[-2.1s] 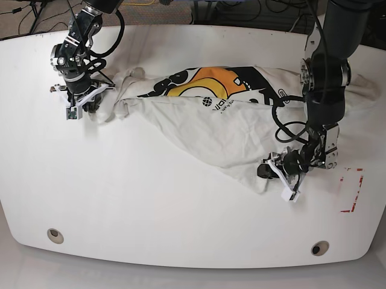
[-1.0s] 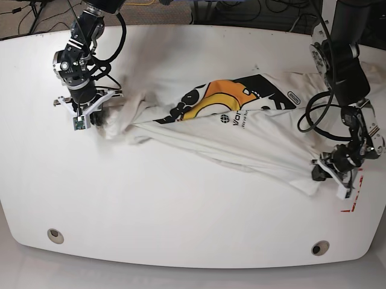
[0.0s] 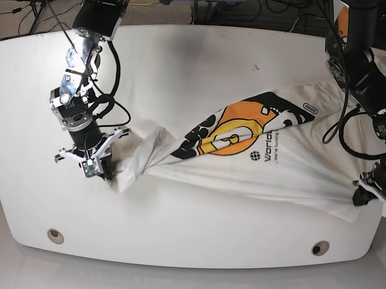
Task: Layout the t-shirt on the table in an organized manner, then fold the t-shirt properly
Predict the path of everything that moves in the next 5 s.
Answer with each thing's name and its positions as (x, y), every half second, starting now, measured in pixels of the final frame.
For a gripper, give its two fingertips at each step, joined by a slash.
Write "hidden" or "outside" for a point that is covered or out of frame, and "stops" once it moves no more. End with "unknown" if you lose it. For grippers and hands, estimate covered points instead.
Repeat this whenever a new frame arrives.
white printed t-shirt: (271, 153) (265, 208) (249, 248) (236, 233) (227, 195) (221, 169) (221, 158) (221, 151) stops
robot's left gripper: (360, 204)/(360, 204) (385, 260)/(384, 261) outside outside outside (379, 132)/(378, 132) (377, 101)/(377, 101) (354, 112)/(350, 111) (326, 127)/(314, 124) (278, 150)/(266, 144) (269, 132)/(258, 127)
robot's right gripper: (106, 178)/(105, 178) (86, 245)/(84, 246) outside outside (71, 215)/(69, 215) (101, 133)/(100, 133) (117, 109)/(116, 109) (129, 101)/(107, 105) (129, 105)/(104, 109) (120, 107)/(95, 110) (100, 115)/(75, 115)

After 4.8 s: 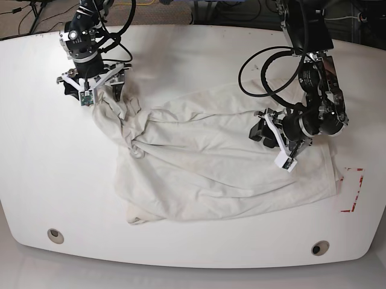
white printed t-shirt: (221, 151) (221, 151) (232, 144) (249, 137) (261, 131) (261, 131) (261, 131) (261, 131) (242, 124) (224, 123) (211, 126)
robot's left gripper: (264, 145)/(252, 140) (289, 117)/(278, 112) (312, 108)/(302, 102) (339, 102)/(328, 96) (356, 101)/(346, 96) (352, 121)/(341, 114) (354, 124)/(342, 117) (359, 124)/(347, 118) (361, 131)/(349, 126) (346, 154)/(334, 151) (341, 188)/(330, 188)
robot's right gripper: (112, 104)/(86, 106) (98, 133)/(73, 133) (108, 164)/(85, 161) (123, 180)/(102, 177) (143, 173)/(124, 169) (164, 172)/(144, 170) (179, 172)/(159, 171) (170, 165)/(169, 165) (123, 153)/(122, 154) (100, 157)/(98, 158) (87, 161)/(86, 161)

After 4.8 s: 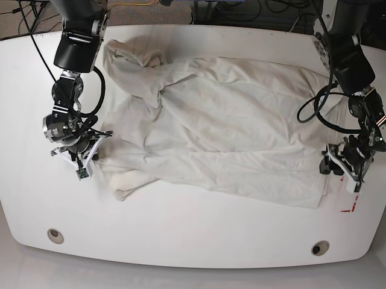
white printed t-shirt: (217, 125) (204, 127) (195, 128) (195, 128) (195, 128) (199, 120) (204, 113) (208, 106) (211, 102) stops
robot's left gripper: (336, 178)/(325, 177) (342, 182)/(332, 184) (336, 175)/(326, 177) (310, 179)/(300, 180) (301, 180)/(291, 181) (297, 177)/(295, 177) (309, 150)/(308, 150) (322, 126)/(319, 125) (346, 135)/(328, 133) (338, 149)/(323, 152) (324, 162)/(310, 166)
robot's right gripper: (94, 159)/(92, 160) (79, 161)/(77, 161) (74, 150)/(73, 150) (83, 148)/(81, 148) (86, 147)/(85, 148) (87, 147)/(86, 148) (87, 147)/(86, 148) (89, 147)/(88, 148) (96, 149)/(94, 150) stops

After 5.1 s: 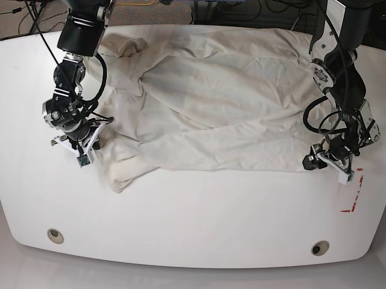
white printed t-shirt: (212, 102) (213, 102) (216, 102) (223, 123) (230, 200) (228, 258) (225, 258) (221, 227) (217, 186) (217, 146) (221, 156)
robot's left gripper: (320, 163)/(308, 167) (313, 162)/(312, 163) (331, 167)/(330, 167) (340, 200)/(338, 200) (376, 268)/(375, 268) outside outside outside (370, 147)/(369, 147) (365, 103)/(363, 103) (369, 124)/(368, 124)
robot's right gripper: (96, 149)/(94, 150) (96, 149)/(94, 150) (91, 162)/(90, 163) (91, 178)/(90, 178) (74, 252)/(72, 253) outside outside (38, 243)/(37, 244) (62, 162)/(60, 162) (73, 123)/(71, 123) (76, 126)/(74, 126)

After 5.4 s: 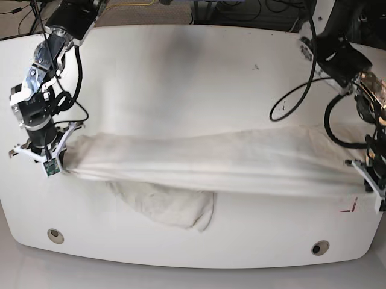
white printed t-shirt: (224, 167) (223, 213) (206, 241) (192, 239) (202, 227) (209, 189) (205, 162) (215, 175) (205, 228) (192, 242) (184, 241)
robot's left gripper: (372, 191)/(371, 190) outside outside outside outside (364, 205)/(362, 205) (339, 145)/(338, 145) (349, 210)/(348, 209) outside outside outside
robot's right gripper: (55, 168)/(53, 168) (35, 233)/(33, 234) outside outside (11, 234)/(10, 235) (30, 179)/(28, 179) (54, 134)/(52, 135) (43, 165)/(41, 165) (23, 248)/(21, 249) outside outside

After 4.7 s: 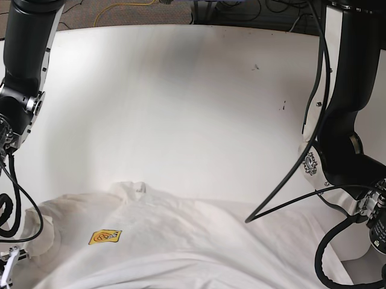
white printed t-shirt: (182, 244) (186, 238) (190, 233) (193, 232) (196, 236) (203, 231) (204, 204) (198, 167) (210, 137) (211, 122) (211, 127)
robot's left gripper: outside outside outside outside outside outside (357, 238)/(355, 238) (346, 139)/(345, 139) (338, 66)/(336, 66) (344, 66)/(342, 65) (348, 80)/(347, 80)
robot's right gripper: outside outside outside outside outside outside (30, 215)/(28, 215) (42, 151)/(40, 151) (54, 98)/(52, 99) (61, 80)/(59, 81) (61, 81)/(60, 81)

